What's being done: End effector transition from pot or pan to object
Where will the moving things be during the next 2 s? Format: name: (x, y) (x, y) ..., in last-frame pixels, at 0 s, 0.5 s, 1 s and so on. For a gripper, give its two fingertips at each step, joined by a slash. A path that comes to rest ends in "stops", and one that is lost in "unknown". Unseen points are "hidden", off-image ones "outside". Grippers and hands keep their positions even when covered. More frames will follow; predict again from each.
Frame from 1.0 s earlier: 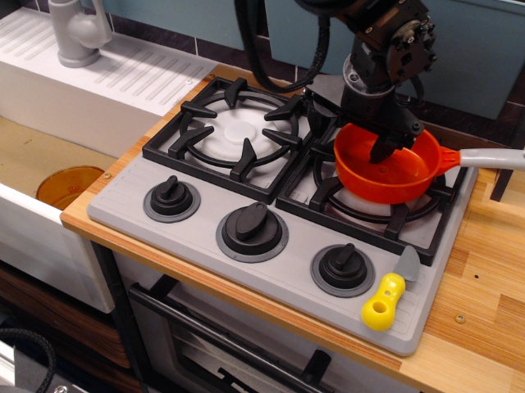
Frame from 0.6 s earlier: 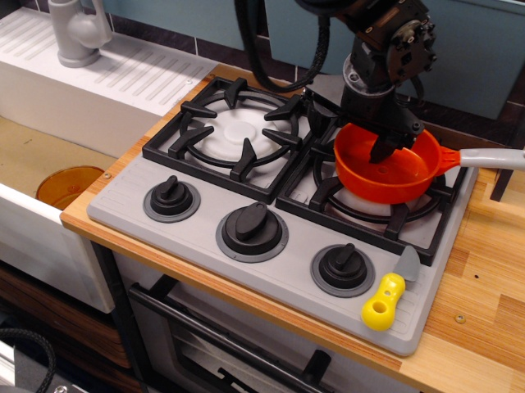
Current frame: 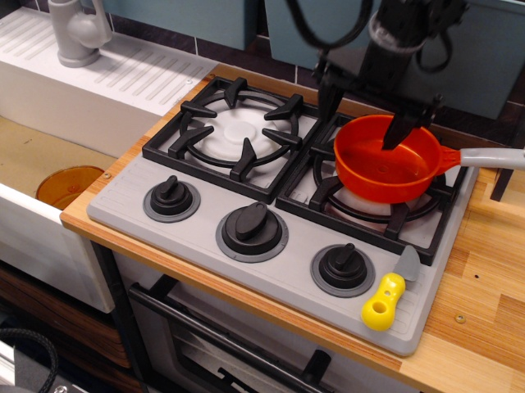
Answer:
black robot gripper: (326, 120)/(386, 148) (343, 143)/(414, 178) (360, 167)/(441, 207) (364, 217)/(442, 257) (368, 267)/(443, 306)

